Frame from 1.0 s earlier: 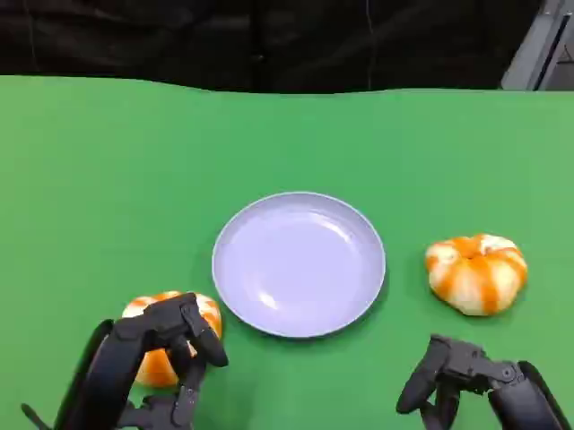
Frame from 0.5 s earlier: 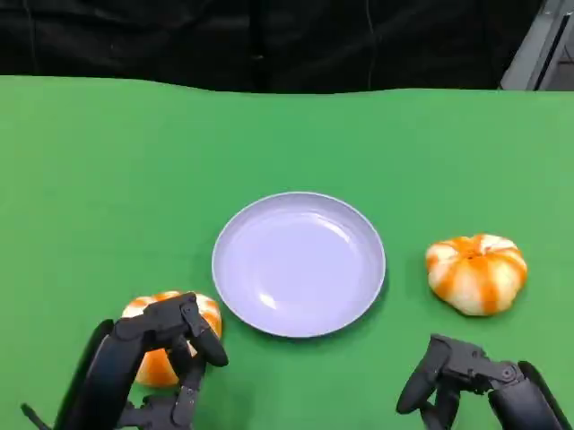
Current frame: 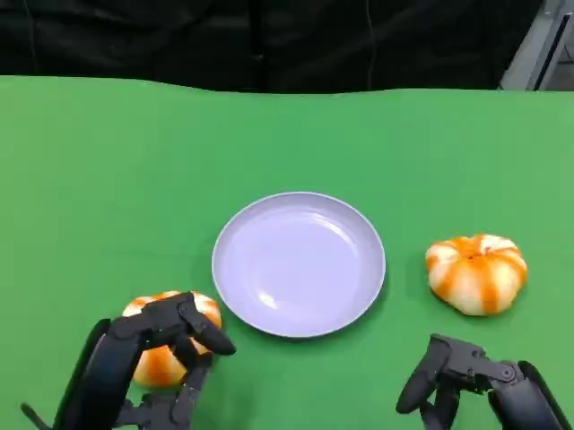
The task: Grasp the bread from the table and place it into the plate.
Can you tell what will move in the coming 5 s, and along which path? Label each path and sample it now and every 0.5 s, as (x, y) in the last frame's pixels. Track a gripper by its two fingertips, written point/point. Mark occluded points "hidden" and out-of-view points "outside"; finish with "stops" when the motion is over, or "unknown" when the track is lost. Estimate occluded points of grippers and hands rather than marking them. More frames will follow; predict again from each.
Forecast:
orange-striped bread roll: (171, 338) (171, 338) (171, 338) (171, 338) (172, 336) (172, 334) (169, 332) (166, 329) (176, 315) (200, 299) (241, 278)
left gripper: (207, 357)/(232, 350) (227, 380)/(221, 268) (205, 380)/(200, 256) (194, 374)/(198, 260) (193, 365)/(201, 279) (193, 356)/(205, 299) (189, 339)/(203, 309) (184, 320)/(200, 316) (186, 314)/(205, 314) (202, 302)/(224, 306) (240, 283)/(262, 288)
right gripper: (424, 406)/(401, 410) (420, 407)/(396, 412) (415, 408)/(392, 414) (415, 408)/(391, 413) (414, 406)/(389, 411) (414, 404)/(388, 410) (413, 404)/(387, 409) (413, 404)/(387, 409) (413, 405)/(387, 411) (411, 405)/(386, 411) (406, 404)/(381, 410)

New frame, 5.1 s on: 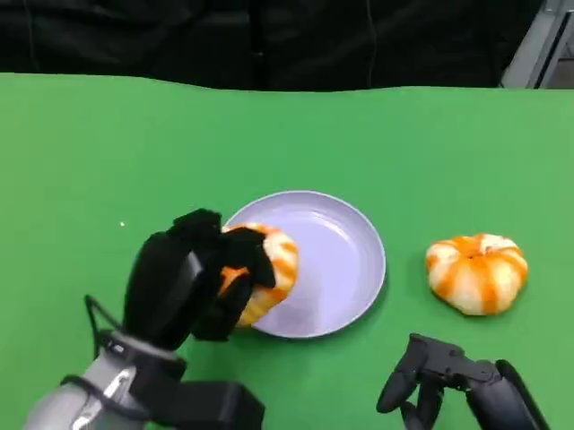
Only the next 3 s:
orange-striped bread roll: (249, 274) (283, 254) (273, 265) stops
left gripper: (248, 279)/(270, 285) (295, 256)/(313, 246) (300, 318)/(333, 217) (281, 326)/(305, 218) (226, 342)/(253, 270) (179, 333)/(216, 334) (169, 336)/(205, 352)
right gripper: (404, 404)/(380, 410) (396, 405)/(374, 410) (393, 408)/(370, 412) (391, 406)/(367, 412) (393, 405)/(370, 410) (397, 403)/(374, 408) (399, 401)/(375, 407)

